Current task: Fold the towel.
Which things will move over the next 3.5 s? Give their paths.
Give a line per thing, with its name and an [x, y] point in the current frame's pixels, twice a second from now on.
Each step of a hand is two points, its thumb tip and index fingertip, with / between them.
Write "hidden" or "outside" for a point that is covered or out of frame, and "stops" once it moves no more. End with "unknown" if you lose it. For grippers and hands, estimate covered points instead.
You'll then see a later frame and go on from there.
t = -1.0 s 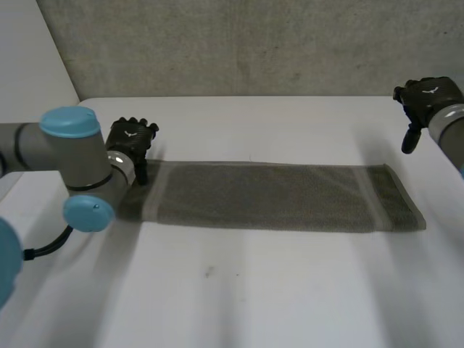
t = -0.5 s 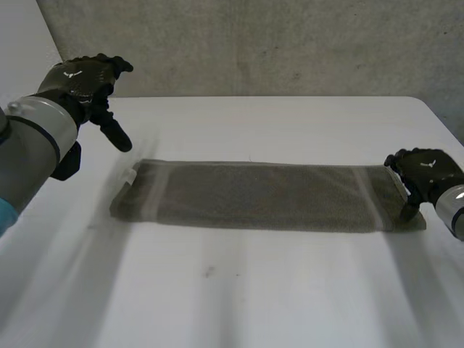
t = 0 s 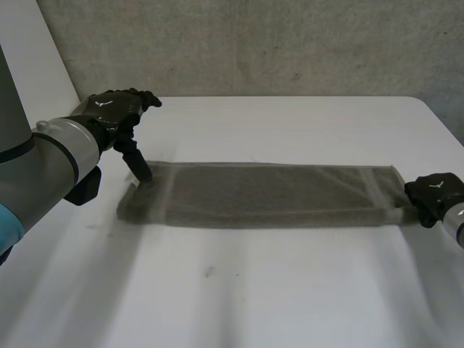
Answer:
gray towel: [276, 195] [355, 207] [286, 206] [286, 206] [286, 206] [285, 206] [269, 207] [257, 207]
left robot hand: [147, 179]/[160, 104] [146, 174]/[158, 97] [145, 173]/[157, 95] [147, 171]/[159, 93] [149, 173]/[161, 94] [160, 178]/[172, 101] [194, 192]/[204, 120] [222, 204]/[230, 136]
right robot hand: [420, 216]/[409, 193] outside [223, 207]/[214, 190] [218, 227]/[199, 208] [322, 213]/[297, 170] [347, 213]/[339, 186] [315, 211]/[302, 165] [289, 210]/[273, 148]

